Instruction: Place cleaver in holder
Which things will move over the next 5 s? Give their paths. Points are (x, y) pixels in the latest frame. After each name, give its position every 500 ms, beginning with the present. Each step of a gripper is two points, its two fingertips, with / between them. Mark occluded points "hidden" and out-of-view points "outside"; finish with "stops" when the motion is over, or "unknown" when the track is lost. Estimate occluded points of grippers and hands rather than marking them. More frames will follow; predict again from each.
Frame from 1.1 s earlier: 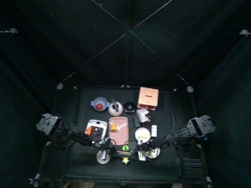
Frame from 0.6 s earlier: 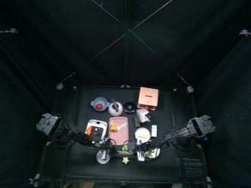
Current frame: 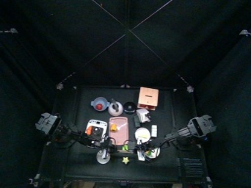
toy cleaver: (124, 151) (128, 149) (133, 141) (137, 129) (141, 120) (141, 117) stops
robot's left gripper: (119, 149)/(118, 152) (118, 140)/(117, 148) (120, 121)/(121, 128) (125, 108)/(128, 114) (130, 105)/(134, 111) (131, 106)/(135, 112) (133, 106)/(136, 112) (135, 108)/(138, 114) stops
robot's right gripper: (134, 152)/(133, 151) (135, 152)/(135, 150) (141, 146)/(142, 144) (143, 136)/(144, 135) (149, 128)/(150, 127) (150, 126)/(152, 125) (148, 128)/(150, 127) stops

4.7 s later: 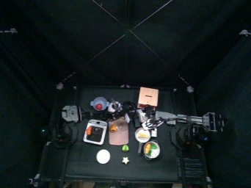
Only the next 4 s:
robot's right gripper: (150, 127)/(152, 126) (150, 128)/(151, 128) (150, 128)/(151, 127) (150, 127)/(151, 126) (149, 126)/(151, 125) (146, 122)/(149, 121) (143, 118)/(148, 116) (142, 119)/(150, 115) (141, 119)/(148, 115)

